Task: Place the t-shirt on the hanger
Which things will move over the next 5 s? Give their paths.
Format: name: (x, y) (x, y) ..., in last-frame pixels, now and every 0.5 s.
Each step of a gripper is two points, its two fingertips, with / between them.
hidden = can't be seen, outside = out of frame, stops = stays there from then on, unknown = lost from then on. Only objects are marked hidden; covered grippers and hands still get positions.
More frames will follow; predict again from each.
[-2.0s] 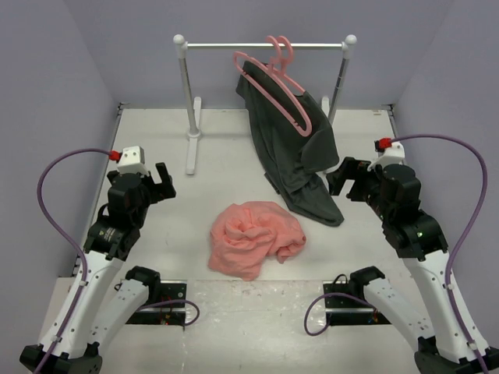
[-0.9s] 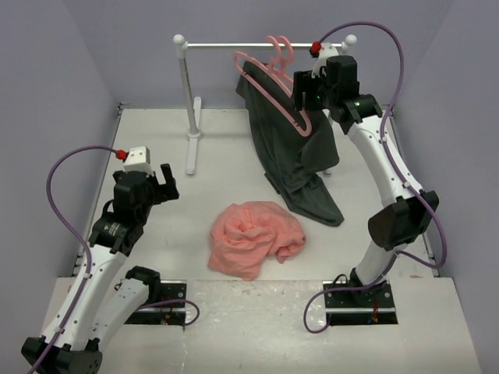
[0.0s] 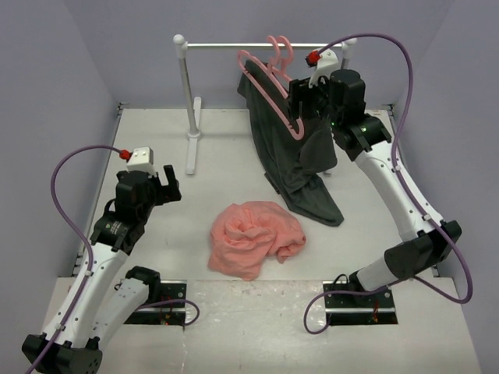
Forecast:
pink t-shirt: (253, 237) (253, 237) (253, 237) (253, 237) (253, 237) (253, 237) (253, 237) (253, 237) (216, 208) (205, 197) (226, 209)
pink hanger: (272, 89) (273, 87) (273, 87) (273, 88) (270, 89) (265, 88) (268, 96) (286, 118) (300, 119) (308, 118) (311, 118)
robot's left gripper: (147, 185)/(177, 182) (150, 185)/(180, 183) (156, 184)/(184, 183) (158, 185)/(187, 184) (159, 186)/(188, 185) (160, 185)/(188, 185) (169, 185)/(196, 185) (226, 211)/(246, 218) (218, 201)/(218, 201) (217, 166)/(217, 166) (232, 155)/(232, 155)
robot's right gripper: (286, 101)/(307, 94) (283, 116)/(299, 110) (287, 111)/(303, 103) (293, 110)/(301, 107) (287, 120)/(290, 118) (283, 121)/(284, 120) (288, 110)/(289, 109) (304, 157)/(305, 157) (323, 156)/(324, 156) (319, 160)/(320, 160) (327, 154)/(328, 154)

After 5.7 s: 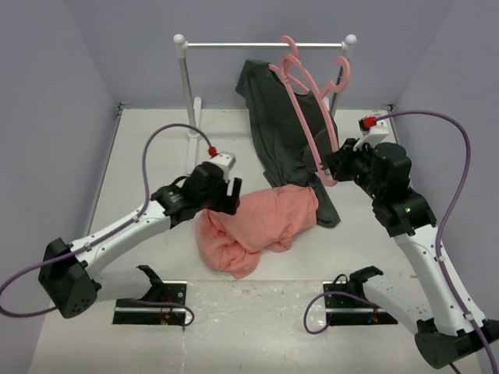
pink t-shirt: (254, 226) (254, 225) (254, 224) (254, 221) (254, 219) (254, 220) (254, 220) (254, 220) stops
pink hanger: (314, 117) (314, 117) (313, 117) (311, 117) (308, 118) (305, 121) (302, 123) (302, 125) (300, 126) (299, 133) (293, 156)
robot's left gripper: (217, 196)/(239, 203) (253, 230)/(263, 242) (260, 203)/(260, 203) (257, 158)/(266, 162) (243, 178)/(253, 183) (242, 193)/(251, 199) (245, 190)/(254, 197) (244, 185)/(254, 192) (245, 186)/(251, 190) (248, 190)/(252, 192) (235, 178)/(235, 178)
robot's right gripper: (326, 155)/(327, 155) (326, 156)/(327, 156) (325, 156)/(326, 156) (323, 156)/(324, 156) (320, 157)/(320, 157) (320, 157)/(320, 157) (317, 163)/(318, 163) (317, 164)/(317, 164) (315, 166)/(316, 166) (317, 168)/(318, 168) (311, 195)/(311, 195)

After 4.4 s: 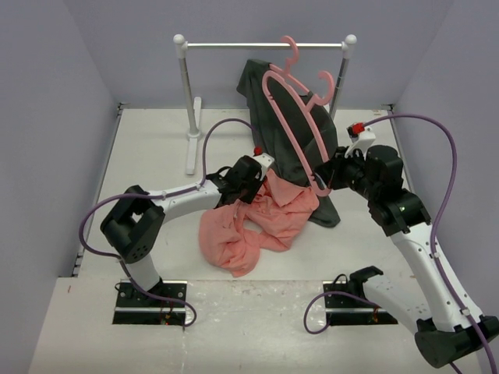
pink t-shirt: (254, 219) (254, 217) (251, 211) (251, 210) (251, 210) (242, 209) (219, 185) (207, 192) stops
pink hanger: (300, 127) (296, 148) (277, 183) (274, 198) (272, 207) (250, 193) (221, 169) (221, 172) (221, 172) (220, 171) (217, 169)
dark grey t-shirt: (291, 139) (291, 139) (291, 139) (291, 139) (291, 139) (291, 139) (280, 133) stops
robot's left gripper: (246, 189)/(253, 194) (243, 185)/(243, 185) (222, 159)/(222, 159) (223, 160)/(223, 160) (224, 160)/(224, 160) (218, 168)/(218, 168) (202, 143)/(202, 143) (198, 132)/(198, 132) (174, 160)/(192, 156) (174, 159)/(187, 154) (181, 154)/(181, 154)
robot's right gripper: (317, 167)/(317, 167) (314, 182)/(315, 182) (299, 216)/(299, 216) (296, 233)/(297, 233) (296, 241)/(297, 241) (277, 224)/(278, 223) (245, 202)/(246, 201) stops

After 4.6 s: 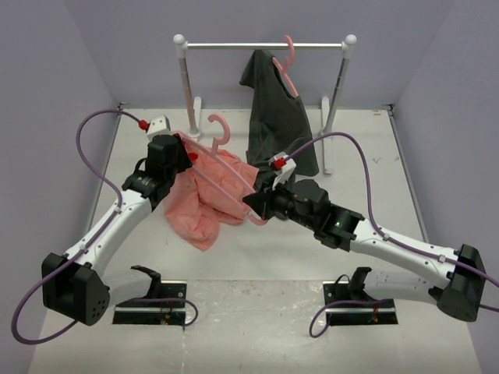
pink t-shirt: (206, 192) (207, 189) (207, 187) (215, 174) (220, 173) (226, 172) (225, 185) (218, 202) (217, 205) (217, 207) (215, 210)
pink hanger: (220, 171) (217, 168) (214, 164) (210, 142) (218, 139) (240, 147) (241, 166) (235, 188) (233, 191) (234, 186) (235, 177)
robot's left gripper: (175, 158)/(186, 154) (182, 154)/(182, 154) (203, 155)/(203, 155) (207, 138)/(207, 138) (236, 152)/(236, 152) (185, 108)/(219, 119) (224, 124)/(235, 160) (225, 151)/(230, 178) (216, 155)/(225, 190) (227, 191)/(227, 192) (220, 182)/(220, 183)
robot's right gripper: (244, 198)/(244, 197) (244, 199)/(244, 198) (238, 191)/(238, 191) (235, 168)/(236, 168) (249, 168)/(250, 167) (271, 170)/(271, 169) (285, 184)/(285, 183) (287, 198)/(287, 197) (287, 197)/(287, 196) (287, 192)/(287, 191) (292, 167)/(310, 155)

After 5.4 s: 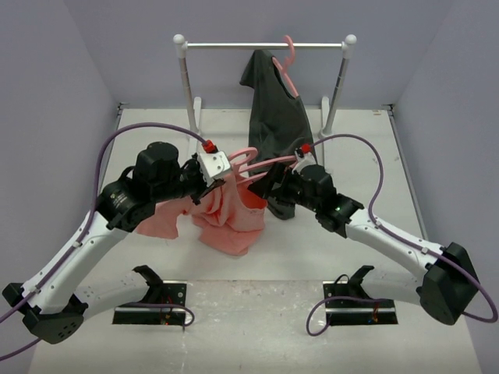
pink t-shirt: (215, 210) (218, 207) (230, 199) (235, 202) (244, 200) (254, 208) (256, 210) (259, 210) (283, 207) stops
pink hanger: (232, 175) (231, 170) (233, 179) (236, 178) (240, 176) (255, 187) (260, 191) (262, 188) (282, 176) (290, 180) (297, 185)
robot's left gripper: (224, 180)/(225, 181) (217, 170)/(218, 171) (220, 187)/(221, 188) (229, 183)/(229, 184) (232, 178)/(232, 178) (246, 195)/(246, 195) (247, 201)/(247, 202) (224, 169)/(239, 190) (199, 181)/(220, 196) (212, 179)/(212, 179) (180, 163)/(180, 163)
robot's right gripper: (250, 187)/(269, 192) (259, 201)/(269, 205) (310, 147)/(316, 151) (273, 161)/(285, 162) (294, 170)/(320, 164) (261, 177)/(275, 156) (256, 168)/(256, 167) (269, 159)/(270, 158) (299, 150)/(300, 149) (304, 154)/(305, 153) (323, 153)/(323, 153)

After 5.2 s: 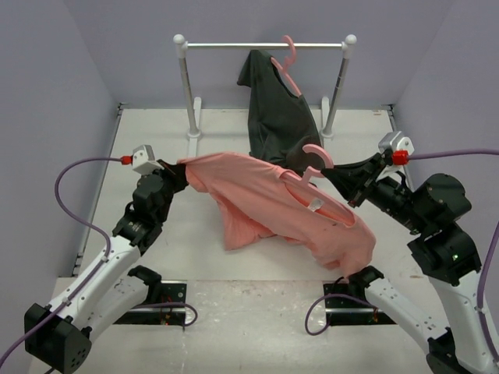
pink t-shirt: (281, 209) (271, 211) (275, 212) (267, 219) (261, 219) (258, 218) (245, 207) (239, 201) (241, 199) (243, 198) (245, 196)
pink hanger: (300, 187) (295, 194) (287, 190) (268, 192) (263, 194) (261, 193) (247, 180) (239, 167) (240, 163) (243, 162) (246, 163)
robot's left gripper: (181, 164)/(181, 164) (168, 163)/(168, 163) (166, 153)/(187, 150) (269, 154)/(269, 172) (276, 178)/(276, 180) (276, 177)/(276, 177) (262, 162)/(262, 163) (253, 153)/(253, 154) (256, 146)/(256, 146) (257, 141)/(256, 146) (219, 71)/(243, 89)
robot's right gripper: (324, 166)/(325, 165) (318, 176)/(319, 175) (310, 172)/(310, 171) (284, 171)/(284, 170) (277, 172)/(277, 171) (279, 176)/(282, 161) (290, 201)/(297, 177) (291, 192)/(292, 191) (286, 199)/(289, 180) (278, 182)/(279, 180) (285, 173)/(286, 172)

